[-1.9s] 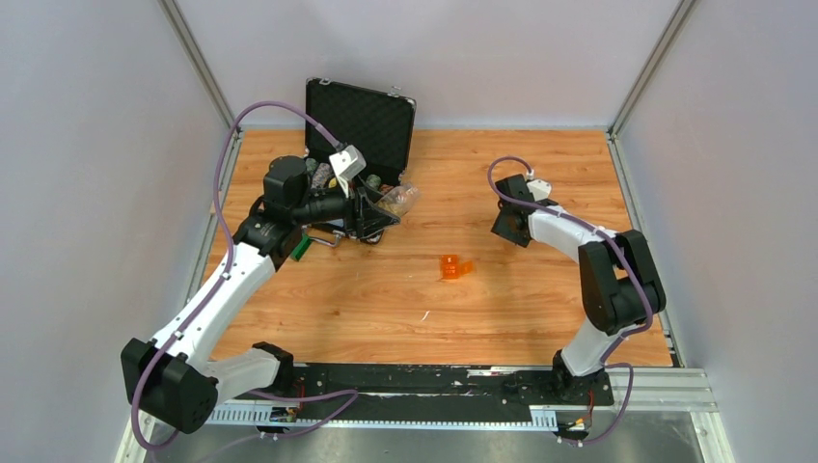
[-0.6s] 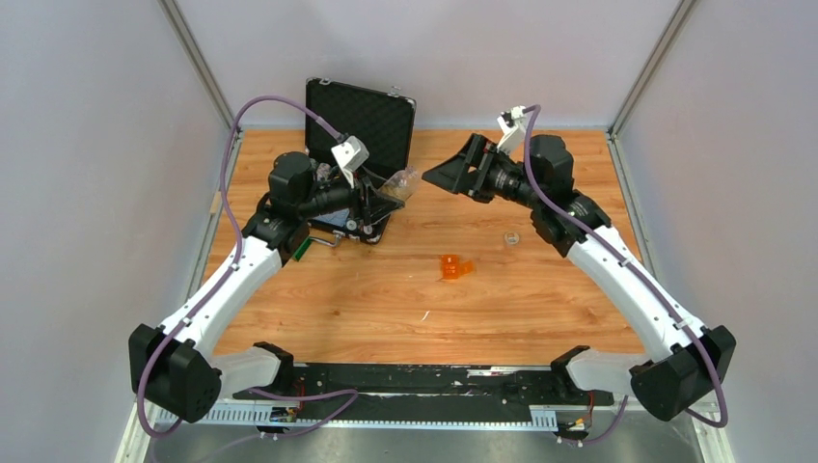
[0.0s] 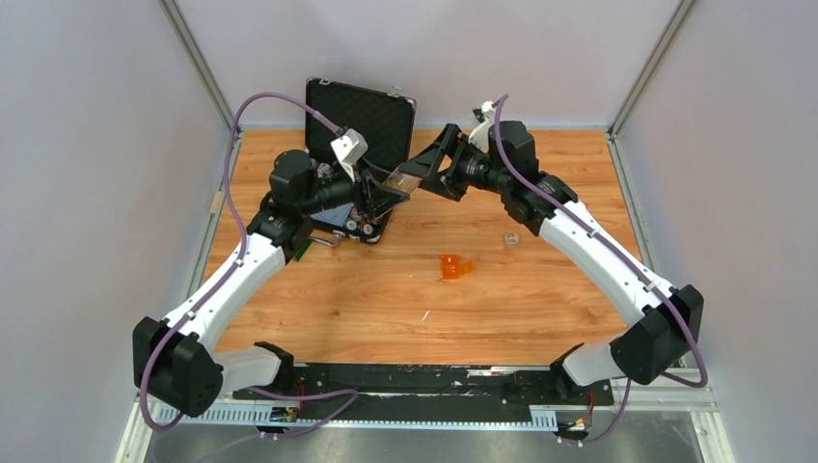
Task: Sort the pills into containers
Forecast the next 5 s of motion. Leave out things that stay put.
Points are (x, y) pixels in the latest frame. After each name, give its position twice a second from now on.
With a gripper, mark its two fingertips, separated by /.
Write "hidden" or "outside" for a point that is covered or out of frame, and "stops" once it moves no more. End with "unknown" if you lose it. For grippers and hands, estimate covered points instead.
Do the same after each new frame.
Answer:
clear pill bottle: (400, 182) (400, 182) (400, 190) (400, 199) (400, 207) hidden hidden hidden hidden hidden hidden
robot's left gripper: (399, 180)/(409, 195) (399, 179)/(409, 194) (399, 183)/(409, 197) (400, 188)/(409, 202) (394, 207)/(404, 223) (408, 239)/(415, 258) (413, 248)/(419, 267) (420, 257)/(424, 277) (426, 263)/(429, 282) stops
robot's right gripper: (401, 168)/(418, 182) (397, 167)/(410, 176) (396, 171)/(410, 177) (394, 179)/(411, 182) (440, 180)/(469, 187) (466, 204)/(494, 218) (468, 216)/(495, 232) (476, 222)/(502, 240) (481, 227)/(506, 245) stops

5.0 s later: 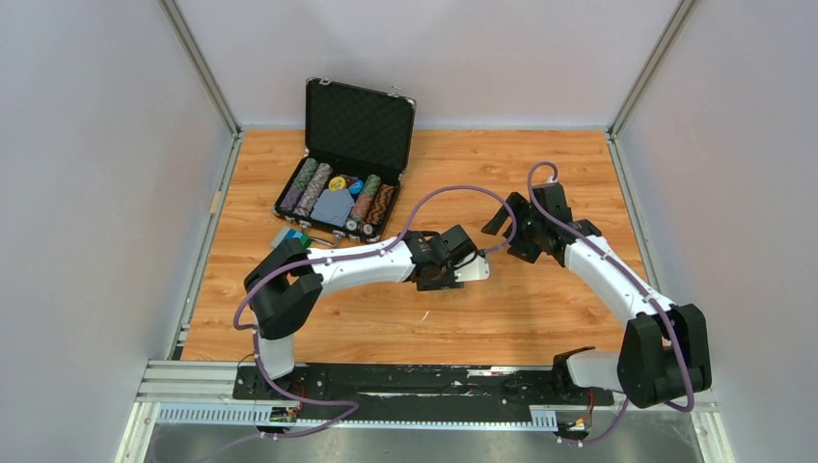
robot's left gripper: (426, 261)/(428, 280) (427, 258)/(429, 278) (426, 259)/(427, 279) (426, 258)/(427, 278) (425, 244)/(429, 264) (432, 208)/(444, 227) (430, 181)/(448, 198) (426, 175)/(445, 189) (422, 183)/(440, 197) (417, 187)/(435, 200) (418, 189)/(435, 203)
robot's right gripper: (484, 230)/(508, 249) (485, 229)/(509, 249) (485, 230)/(509, 250) (484, 231)/(507, 250) (492, 228)/(515, 249) (497, 223)/(521, 244) (500, 223)/(526, 243) (500, 227)/(529, 245) (499, 236)/(528, 250) (503, 234)/(526, 244) (507, 240)/(521, 245)

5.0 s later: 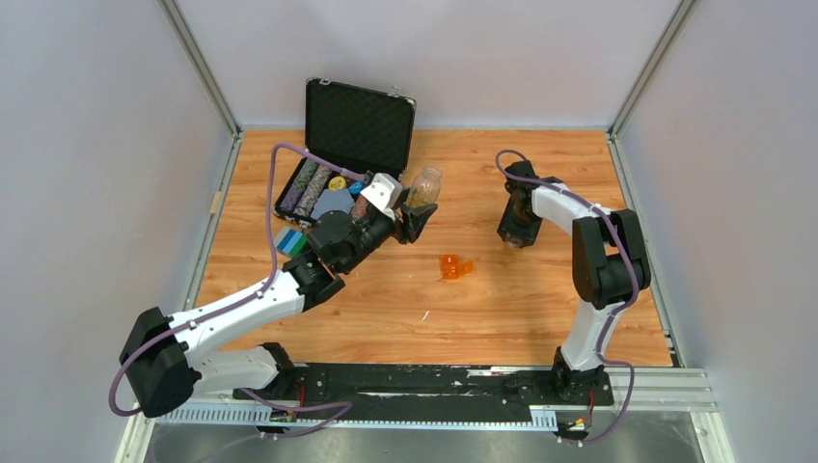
clear pill bottle: (423, 189) (418, 191) (419, 193) (419, 196) (419, 199) (419, 202) (426, 211) (428, 215) (427, 218) (423, 223) (420, 224)
small bottle cap: (513, 240) (509, 232) (506, 252) (509, 253) (499, 233) (489, 212) (468, 203) (454, 209) (449, 213) (445, 219) (442, 220)
robot's left gripper: (418, 189)/(435, 203) (414, 189)/(431, 203) (415, 192)/(431, 206) (415, 195)/(431, 209) (414, 195)/(430, 209) (413, 199)/(428, 215) (419, 205)/(429, 225) (424, 208)/(431, 229) (424, 212)/(430, 234) (425, 215)/(432, 236) (424, 222)/(428, 243)
robot's right gripper: (506, 240)/(521, 245) (501, 229)/(515, 234) (499, 250)/(515, 254) (496, 251)/(520, 258) (500, 249)/(514, 253) (483, 213)/(497, 217) (459, 192)/(468, 193) (448, 206)/(456, 204) (444, 208)/(453, 206) (440, 213)/(450, 210) (437, 221)/(447, 217)

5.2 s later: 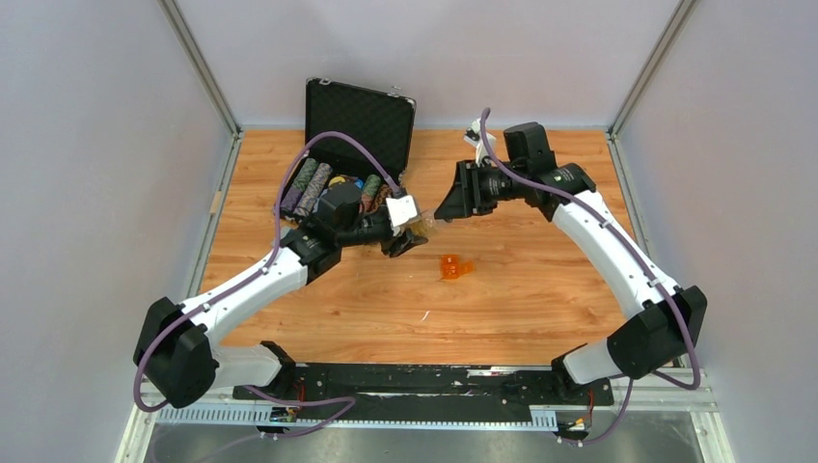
clear pill bottle: (419, 224) (423, 213) (426, 209) (429, 207) (425, 212) (424, 215) (424, 214) (425, 212) (426, 210) (431, 206) (434, 210)
small bottle cap: (441, 219) (437, 203) (442, 200) (444, 195) (441, 202) (439, 206) (439, 204) (439, 202) (440, 200) (446, 196) (449, 199)
robot's left gripper: (422, 219)/(428, 240) (417, 208)/(426, 227) (420, 203)/(430, 222) (422, 202)/(432, 221) (424, 205)/(433, 225) (427, 208)/(435, 229) (426, 208)/(435, 228) (421, 208)/(430, 227) (422, 204)/(432, 223) stops
robot's right gripper: (435, 216)/(445, 214) (427, 198)/(442, 204) (422, 193)/(440, 203) (416, 186)/(450, 200) (430, 202)/(458, 192) (433, 208)/(450, 198) (435, 203)/(447, 199) (431, 200)/(446, 200) (425, 196)/(442, 203) (415, 191)/(446, 204) (439, 186)/(469, 183)

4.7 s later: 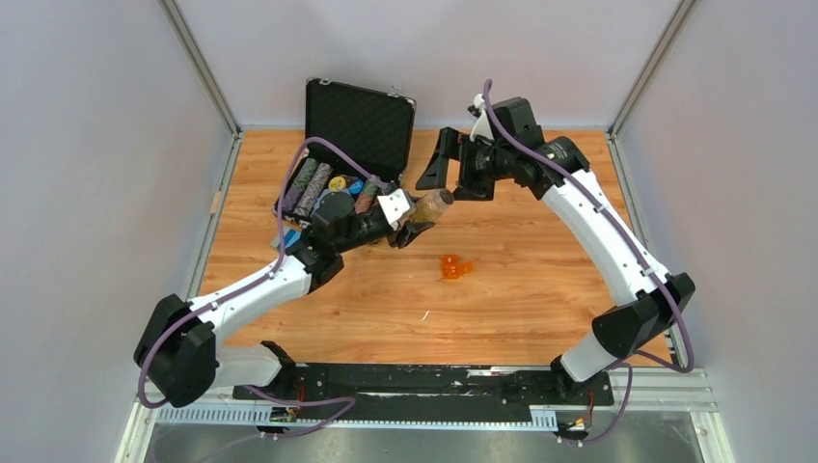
robot's left gripper: (425, 203)/(434, 222) (432, 208)/(439, 229) (442, 216)/(443, 238) (443, 216)/(444, 238) (445, 213)/(446, 235) (441, 209)/(444, 231) (430, 201)/(437, 221) (431, 192)/(439, 212) (433, 196)/(440, 218) (435, 205)/(440, 226) (435, 206)/(440, 227)
robot's right gripper: (419, 185)/(453, 195) (446, 205)/(470, 187) (452, 220)/(467, 191) (452, 219)/(463, 196) (450, 216)/(457, 202) (445, 210)/(454, 202) (435, 195)/(447, 197) (428, 183)/(458, 192) (449, 194)/(473, 181) (444, 206)/(459, 194) (445, 204)/(455, 198)

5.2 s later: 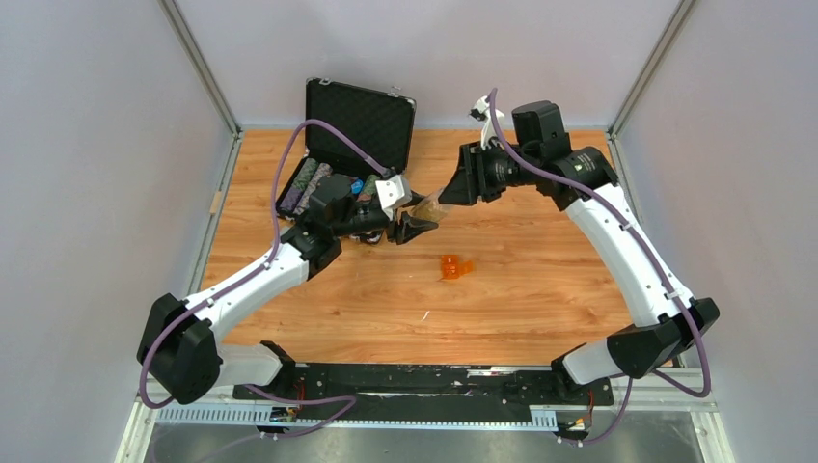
robot's right gripper: (440, 200)/(451, 196) (418, 182)/(445, 194) (444, 181)/(475, 181) (448, 192)/(463, 186) (445, 194)/(465, 186) (441, 206)/(460, 192) (440, 204)/(450, 196) (430, 189)/(444, 188) (421, 172)/(450, 184) (441, 211)/(460, 191) (446, 216)/(454, 203)

